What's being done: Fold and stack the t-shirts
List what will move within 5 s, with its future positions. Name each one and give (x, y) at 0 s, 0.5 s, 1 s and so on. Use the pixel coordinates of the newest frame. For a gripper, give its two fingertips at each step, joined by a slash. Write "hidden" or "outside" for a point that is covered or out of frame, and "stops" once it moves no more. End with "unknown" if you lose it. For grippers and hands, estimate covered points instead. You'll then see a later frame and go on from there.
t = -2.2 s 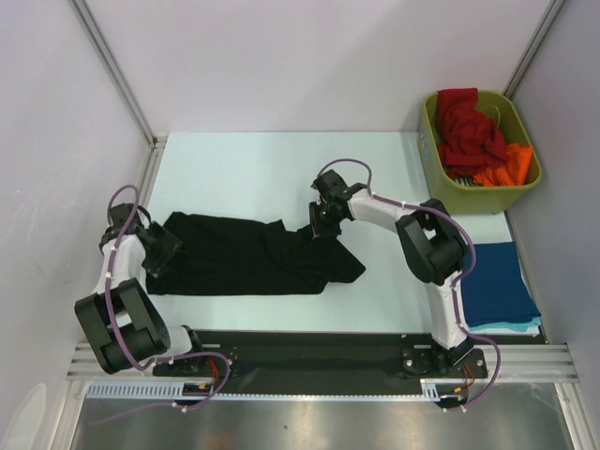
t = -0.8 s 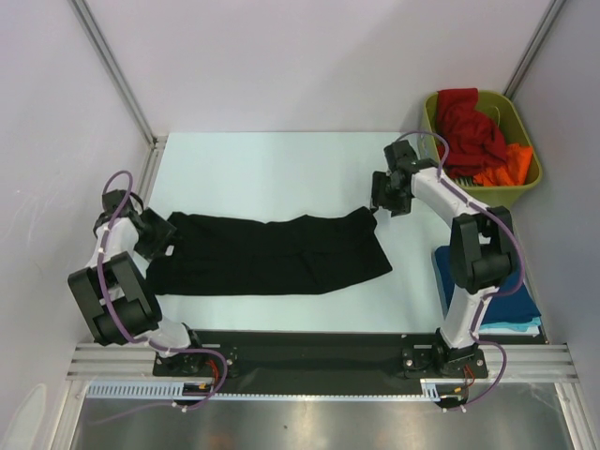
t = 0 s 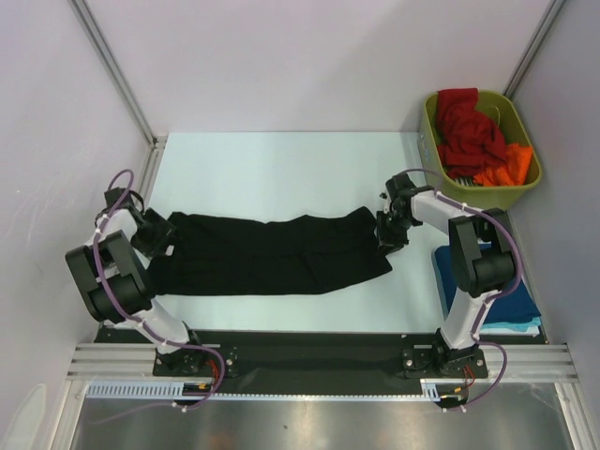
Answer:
black t-shirt: (269, 254) (280, 254) (290, 253) stops
robot's right gripper: (377, 254)/(382, 255) (396, 257)/(396, 257) (408, 261)/(418, 266) (402, 232)/(405, 233) (393, 244)/(403, 257) (394, 231)/(399, 243) (399, 240)/(399, 240) (401, 230)/(411, 241) (400, 245)/(403, 253) (402, 235)/(404, 242) (403, 238)/(404, 245)

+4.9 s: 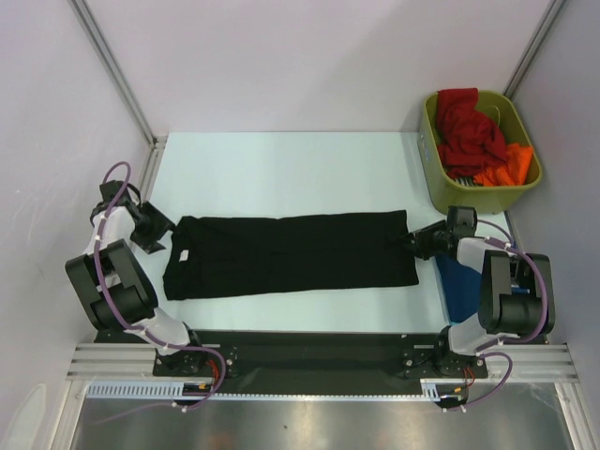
robot's left gripper: (164, 247)/(176, 232) (164, 246)/(176, 232) (164, 246)/(176, 232) (161, 247)/(173, 233) (171, 238)/(182, 225) (181, 220)/(191, 211) (185, 218)/(185, 218) (165, 228)/(184, 212) (184, 266)/(200, 248) (190, 271)/(205, 253) (188, 266)/(203, 248)
robot's right gripper: (403, 237)/(405, 244) (406, 236)/(406, 236) (411, 234)/(411, 234) (400, 215)/(414, 225) (303, 210)/(317, 211) (310, 208)/(324, 211) (324, 214)/(336, 217) (326, 210)/(345, 213) (271, 235)/(290, 239) (267, 273)/(273, 277) (261, 279)/(267, 283)

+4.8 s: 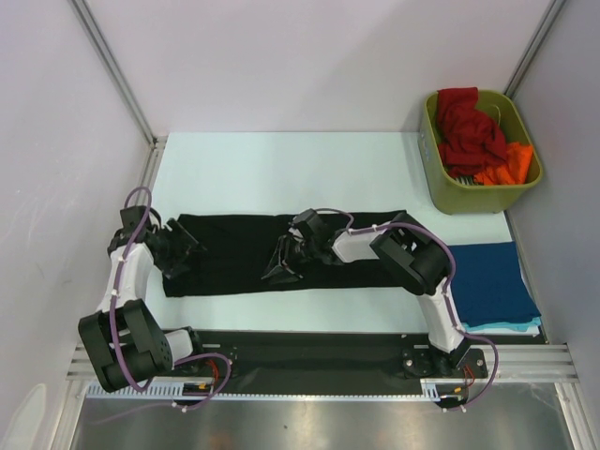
robot's left gripper: (188, 267)/(203, 249) (189, 268)/(203, 252) (192, 275)/(208, 258) (194, 277)/(210, 260) (203, 281)/(219, 264) (216, 278)/(224, 267) (217, 277)/(217, 277) (206, 297)/(218, 282) (204, 299)/(214, 286) (208, 298)/(216, 286) (212, 294)/(214, 290)
robot's right gripper: (263, 277)/(270, 282) (259, 280)/(260, 281) (263, 280)/(263, 280) (269, 278)/(269, 278) (275, 271)/(276, 272) (272, 272)/(273, 273) (271, 270)/(272, 271) (273, 273)/(277, 275) (273, 277)/(279, 280) (268, 277)/(276, 280) (268, 276)/(272, 278)

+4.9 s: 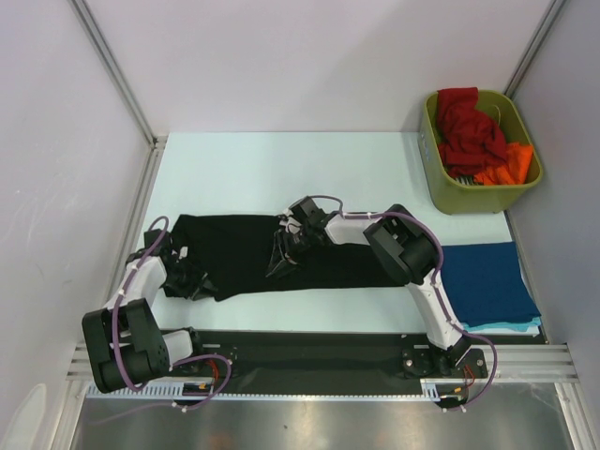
robot's left gripper: (212, 294)/(214, 290) (212, 292)/(212, 292) (210, 278)/(210, 278) (208, 263)/(208, 262) (197, 256)/(206, 240) (215, 254)/(221, 247) (240, 255)/(245, 250) (236, 247)/(242, 242) (227, 228)/(236, 223) (213, 266)/(221, 260) (186, 256)/(203, 240)
robot's right gripper: (267, 275)/(273, 278) (270, 275)/(270, 275) (265, 256)/(265, 256) (262, 248)/(263, 250) (266, 225)/(270, 231) (269, 233)/(275, 236) (254, 247)/(254, 247) (260, 242)/(260, 242) (259, 242)/(259, 242) (263, 263)/(263, 263) (266, 253)/(276, 255)

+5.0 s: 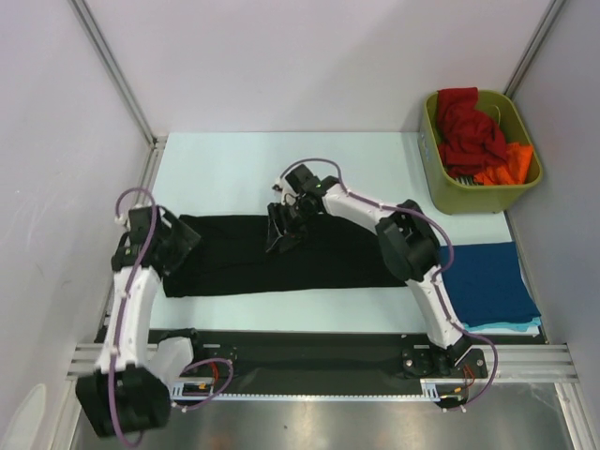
black t-shirt: (288, 252) (288, 252) (288, 252) (288, 252) (286, 251) (274, 243) (264, 233) (263, 233) (264, 236) (273, 255) (273, 255)
robot's left gripper: (180, 260)/(197, 240) (176, 278)/(190, 254) (182, 310)/(188, 283) (181, 310)/(186, 284) (176, 284)/(176, 284) (164, 201)/(164, 201) (179, 178)/(185, 171) (159, 214)/(177, 193) (182, 220)/(200, 202) (182, 214)/(198, 196) (178, 196)/(188, 182)
robot's right gripper: (268, 249)/(281, 250) (295, 249)/(311, 249) (298, 249)/(313, 250) (297, 247)/(313, 248) (301, 242)/(317, 244) (320, 218)/(336, 222) (342, 221)/(356, 225) (349, 262)/(360, 265) (357, 283)/(357, 283) (339, 329)/(352, 331) (307, 194)/(321, 194)

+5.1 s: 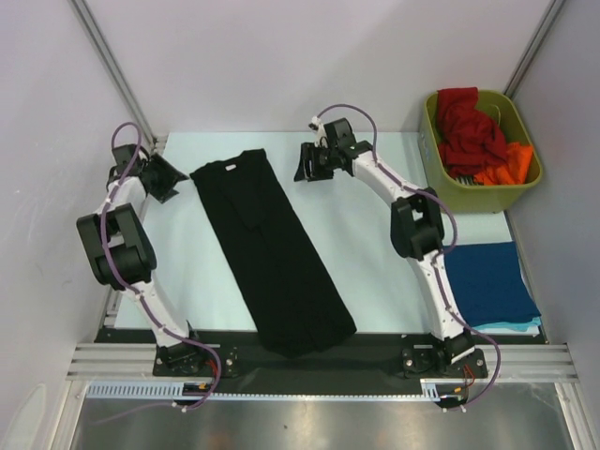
black t-shirt: (273, 255) (273, 255) (273, 255) (280, 250) (294, 245) (304, 243) stops
robot's left gripper: (178, 191)/(188, 178) (196, 190)/(205, 174) (201, 179)/(205, 172) (216, 168)/(217, 166) (262, 151)/(263, 147) (238, 154)/(254, 141) (240, 252)/(256, 248) (241, 311)/(257, 303) (247, 329)/(255, 324) (250, 338)/(262, 331) (253, 338)/(266, 329)
robot's right gripper: (297, 180)/(309, 180) (282, 177)/(291, 179) (273, 182)/(276, 183) (286, 181)/(286, 181) (336, 175)/(336, 175) (339, 167)/(352, 173) (350, 255)/(371, 259) (333, 325)/(359, 330) (344, 330)/(360, 339) (337, 330)/(348, 336) (337, 331)/(345, 336)

